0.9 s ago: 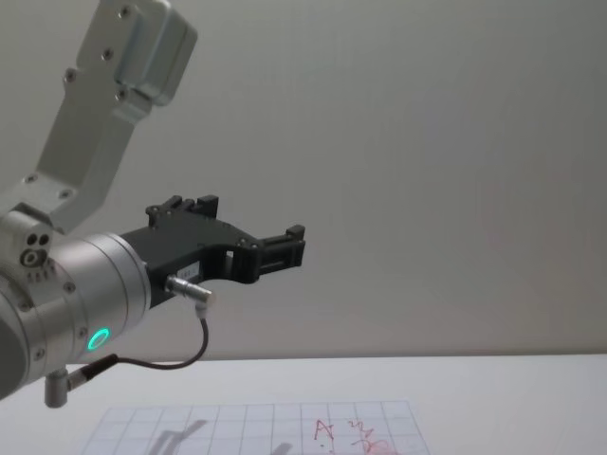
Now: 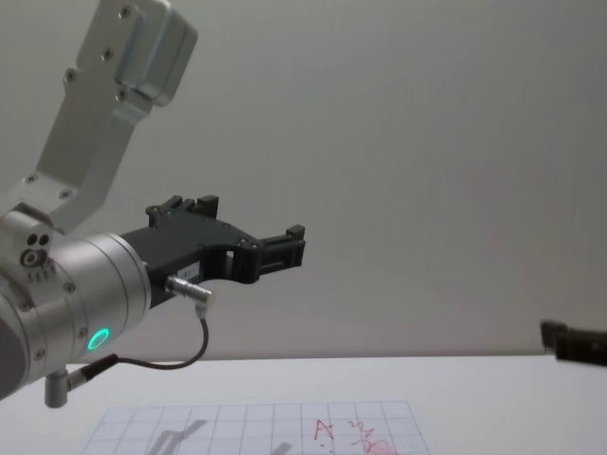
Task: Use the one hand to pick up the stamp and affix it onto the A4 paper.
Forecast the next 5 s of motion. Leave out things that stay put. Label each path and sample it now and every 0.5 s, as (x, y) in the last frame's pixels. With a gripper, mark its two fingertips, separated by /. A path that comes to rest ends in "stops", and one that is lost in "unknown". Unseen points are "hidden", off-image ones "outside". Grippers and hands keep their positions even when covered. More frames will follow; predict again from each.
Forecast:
right gripper: (548, 337)/(605, 303) (526, 257)/(605, 226) (525, 252)/(605, 221) (580, 253)/(605, 222) outside outside outside outside outside outside outside

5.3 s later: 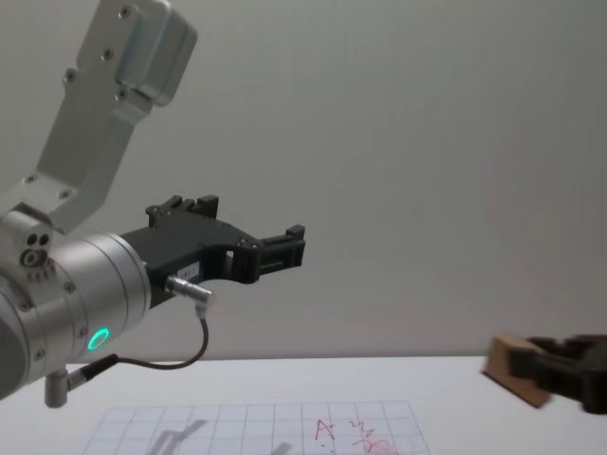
wooden stamp: (521, 370) (384, 395) (310, 441) (299, 453) (294, 453) (358, 437) (467, 406) (576, 376) hidden hidden hidden
right gripper: (514, 363)/(536, 351) (378, 391)/(398, 377) (303, 440)/(321, 430) (290, 453)/(308, 452) (286, 453)/(304, 453) (350, 435)/(368, 431) (459, 403)/(477, 395) (567, 371)/(585, 359) outside outside outside

